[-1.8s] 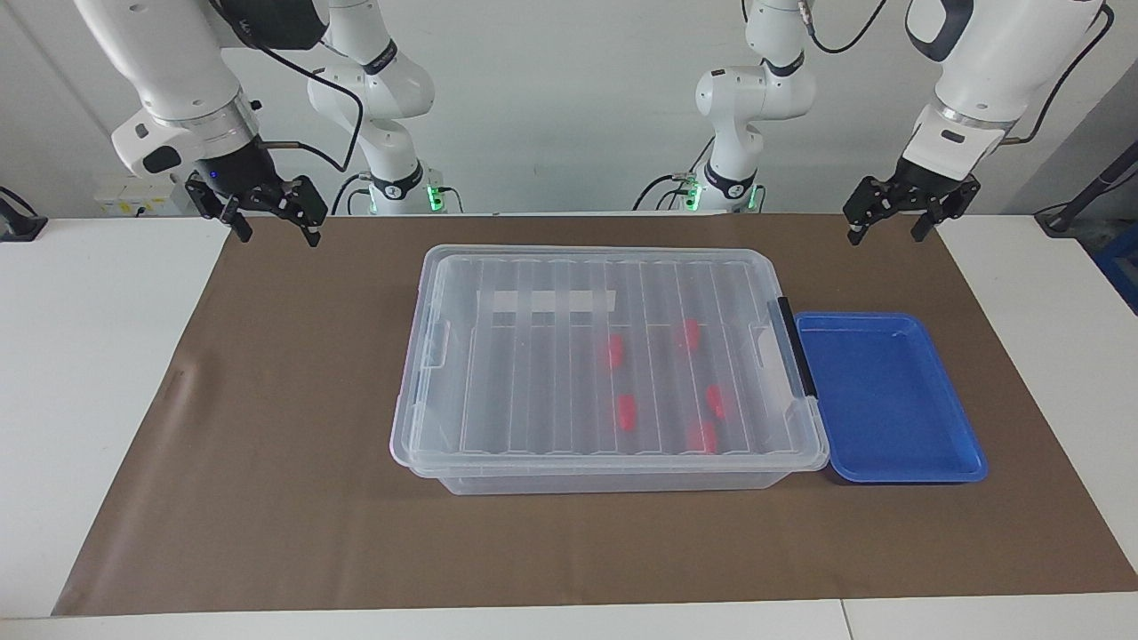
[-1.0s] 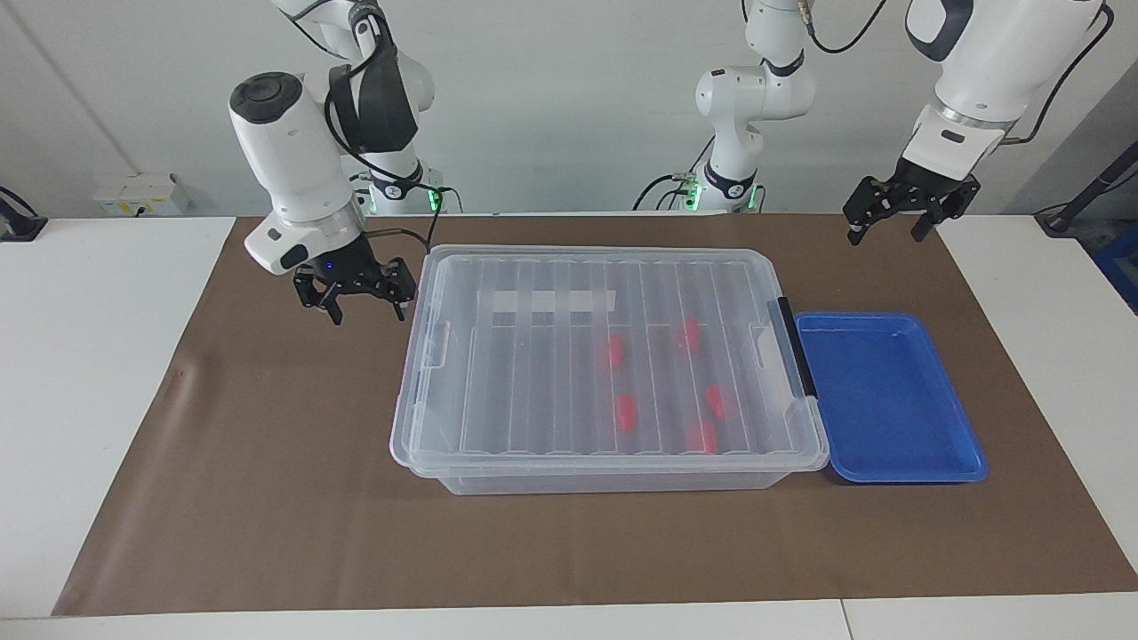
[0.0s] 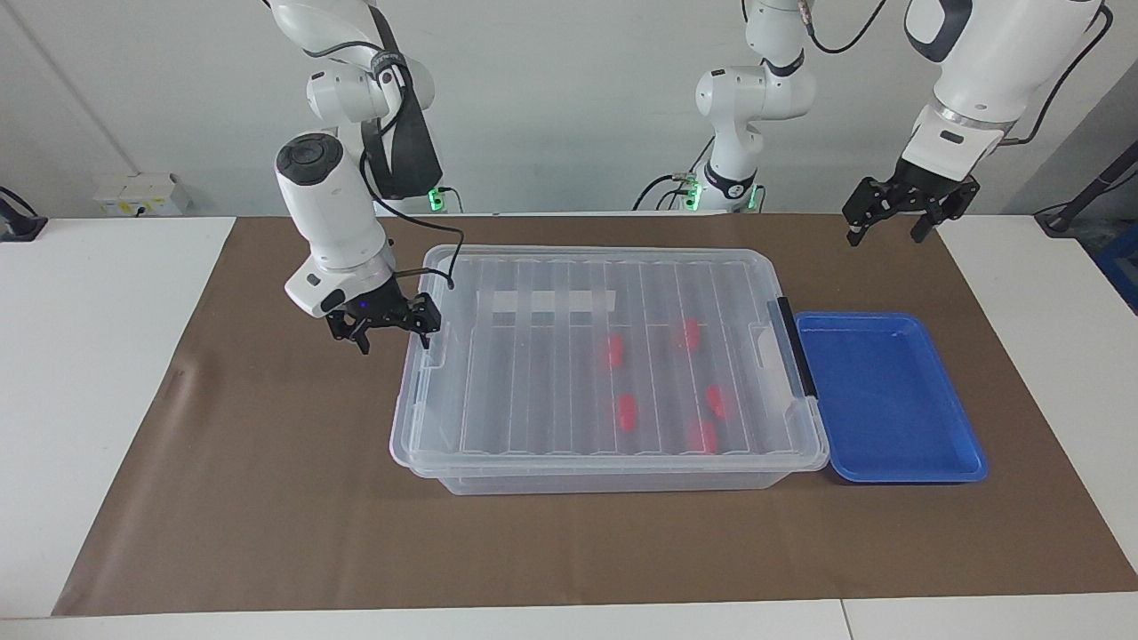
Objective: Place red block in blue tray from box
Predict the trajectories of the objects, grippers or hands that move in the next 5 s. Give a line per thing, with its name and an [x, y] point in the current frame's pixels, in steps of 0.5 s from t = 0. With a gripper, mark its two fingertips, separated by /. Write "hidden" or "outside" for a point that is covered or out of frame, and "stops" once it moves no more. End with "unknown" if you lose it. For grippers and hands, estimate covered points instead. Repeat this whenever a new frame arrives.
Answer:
clear plastic box lid: [606, 356] [586, 356] [563, 356] [550, 356] [538, 356] [517, 355] [500, 353] [485, 352] [471, 352] [461, 351] [459, 350]
robot's left gripper: [858, 241]/[917, 237] [858, 242]/[917, 238] [853, 247]/[912, 242] [853, 251]/[910, 244] [832, 273]/[881, 258] [828, 277]/[875, 262] [785, 292]/[832, 277] [751, 316]/[800, 301] [730, 330]/[780, 317] [724, 353]/[773, 340] [712, 376]/[760, 364]
robot's right gripper: [368, 350]/[424, 346] [350, 351]/[406, 350] [326, 348]/[381, 350] [312, 346]/[367, 349] [298, 346]/[355, 350] [281, 345]/[338, 350] [265, 342]/[324, 347] [252, 339]/[310, 344] [238, 336]/[296, 342] [228, 333]/[287, 339] [226, 325]/[285, 332]

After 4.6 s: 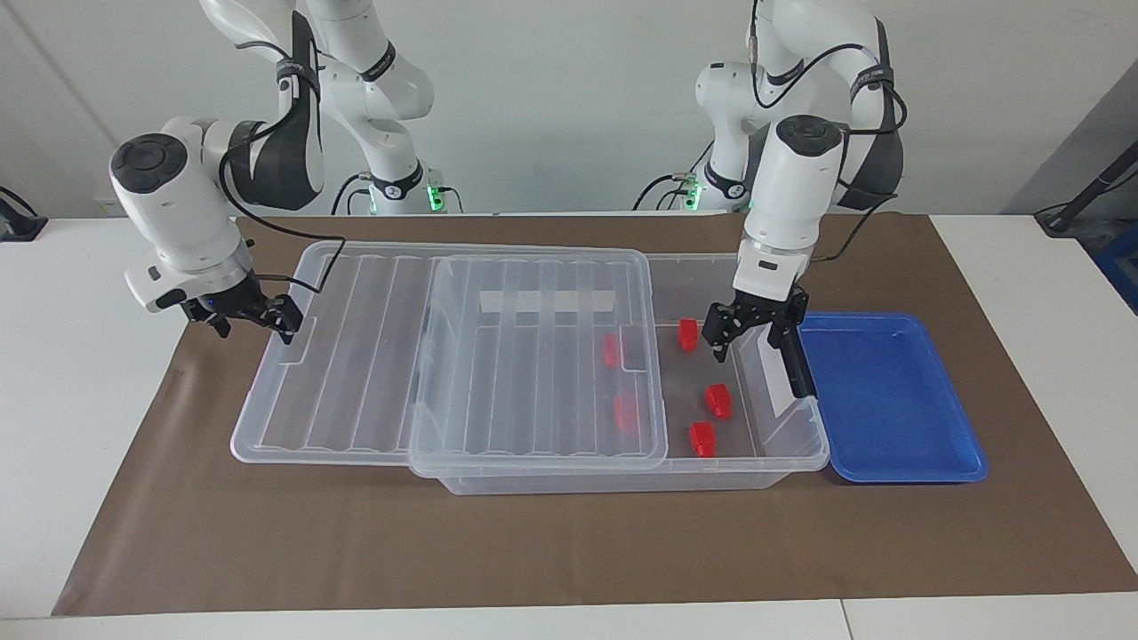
red block: [717, 400] [717, 400] [717, 400] [718, 401] [721, 402] [727, 399] [739, 377] [766, 318] [853, 262] [909, 292] [905, 337]
robot's left gripper: [723, 359]/[772, 346] [710, 381]/[757, 369] [703, 399]/[750, 389] [698, 410]/[744, 401] [703, 413]/[734, 407] [717, 413]/[734, 408] [732, 384]/[749, 378] [739, 333]/[756, 325] [848, 258]/[870, 255] [900, 295]/[922, 295] [898, 343]/[918, 342]
robot's right gripper: [228, 333]/[286, 339] [223, 319]/[283, 326] [214, 278]/[277, 284] [205, 228]/[269, 235] [207, 230]/[271, 237] [215, 231]/[279, 237] [223, 231]/[287, 236] [224, 230]/[288, 234] [208, 237]/[272, 240] [212, 309]/[224, 309] [239, 359]/[240, 359]

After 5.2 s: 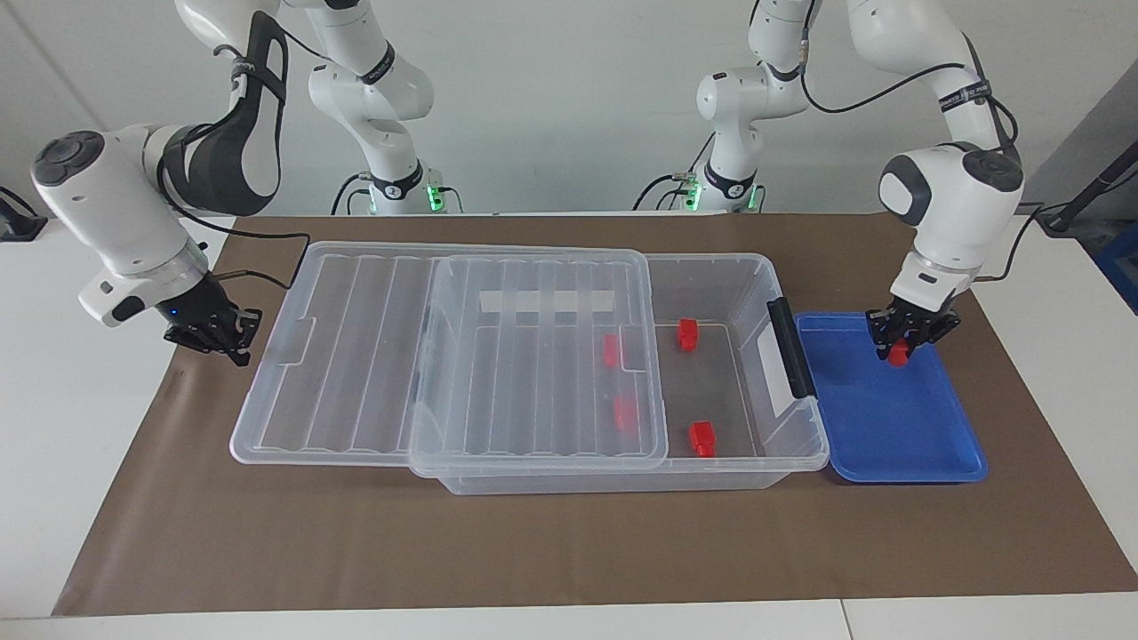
clear plastic box lid: [459, 350] [472, 351] [503, 353] [545, 354] [569, 354] [578, 354] [581, 354] [586, 354] [589, 354] [592, 354] [599, 354]
red block: [898, 352] [887, 374] [881, 384] stops
robot's left gripper: [887, 356]/[907, 355] [876, 379]/[894, 378] [871, 394]/[889, 393] [868, 393]/[895, 392] [875, 377]/[927, 375] [908, 284]/[967, 282] [887, 227]/[948, 227] [858, 232]/[918, 234] stops
robot's right gripper: [244, 361]/[244, 361] [264, 366]/[264, 366] [306, 370]/[307, 370] [348, 370]/[349, 370] [369, 368]/[369, 368] [382, 366]/[382, 366] [384, 366]/[385, 366] [389, 365]/[389, 365] [393, 364]/[394, 364] stops

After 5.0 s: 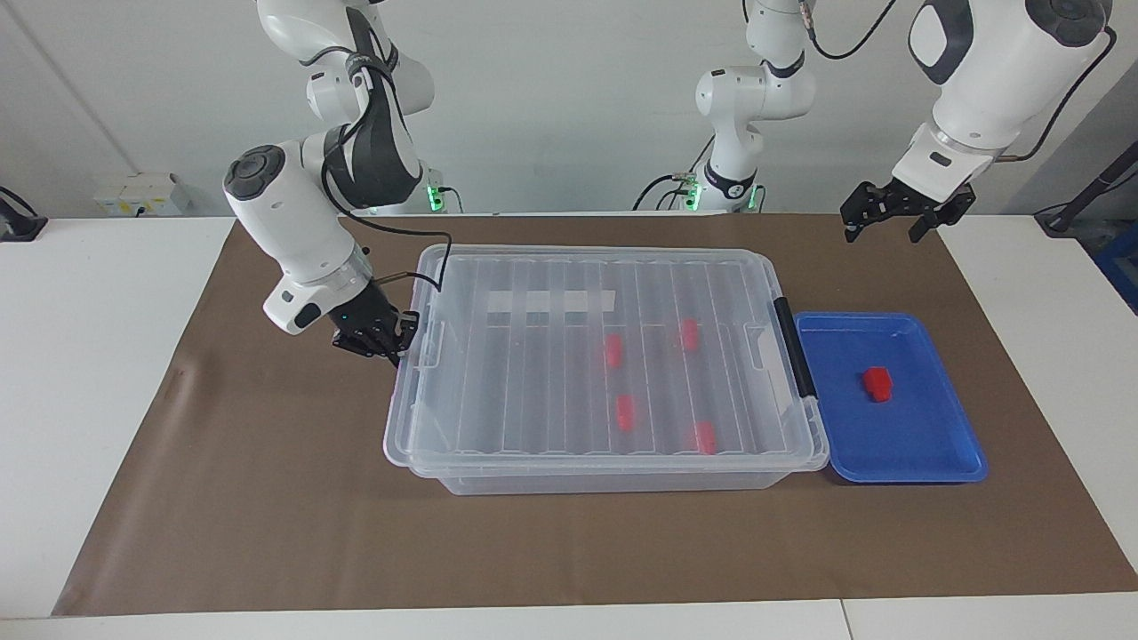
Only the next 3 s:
robot's right gripper: [402, 364]/[402, 364] [368, 365]/[382, 362] [278, 302]/[339, 304] [251, 246]/[315, 249] [247, 234]/[311, 237] [241, 230]/[305, 234] [237, 231]/[302, 234]

